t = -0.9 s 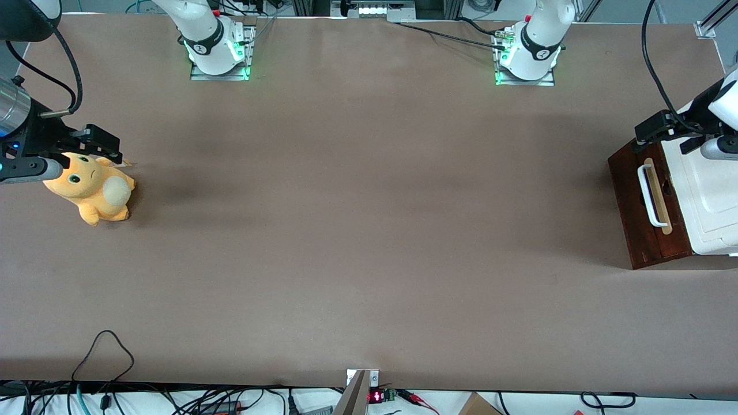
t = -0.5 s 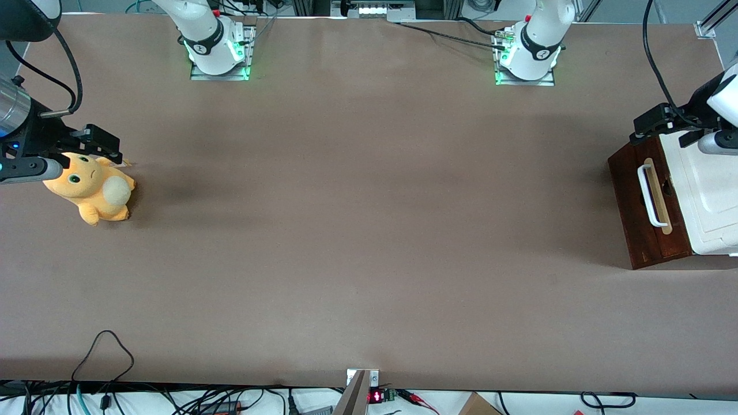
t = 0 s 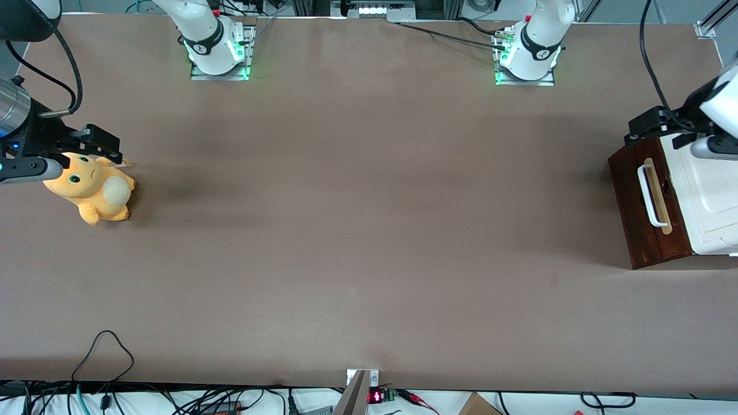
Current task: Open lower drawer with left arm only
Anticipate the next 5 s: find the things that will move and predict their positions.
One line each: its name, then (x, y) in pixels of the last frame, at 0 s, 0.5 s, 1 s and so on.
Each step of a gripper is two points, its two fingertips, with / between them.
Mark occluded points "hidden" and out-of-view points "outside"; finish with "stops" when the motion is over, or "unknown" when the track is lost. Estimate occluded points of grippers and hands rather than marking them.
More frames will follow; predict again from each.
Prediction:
gripper: (627, 143)/(672, 145) (595, 150)/(647, 140) (598, 163)/(634, 153) (607, 164)/(643, 156) (631, 183)/(661, 175) (635, 187)/(661, 178) (638, 187)/(663, 178) (644, 191)/(661, 186) (651, 192)/(662, 188) stops

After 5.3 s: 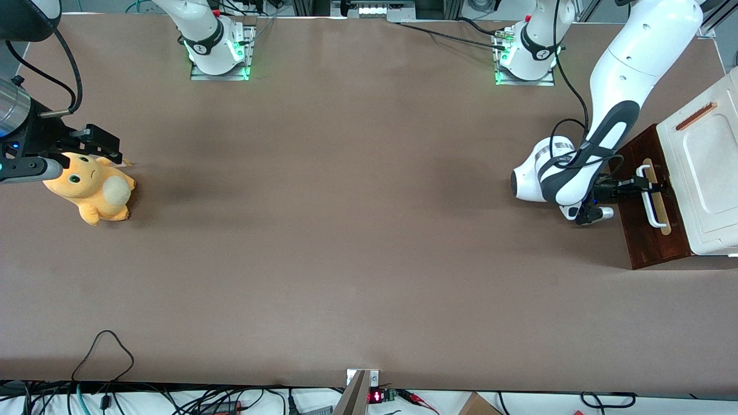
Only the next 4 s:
wooden drawer with white handle: (665, 196) (662, 196) (655, 196) (648, 196) stops
gripper: (653, 191)/(662, 188) (649, 193)/(654, 192) (639, 195)/(643, 193) (627, 196)/(632, 194) (623, 196)/(628, 195) (605, 206)/(613, 204) (573, 207)/(602, 200) (565, 187)/(609, 179) (587, 165)/(632, 162)

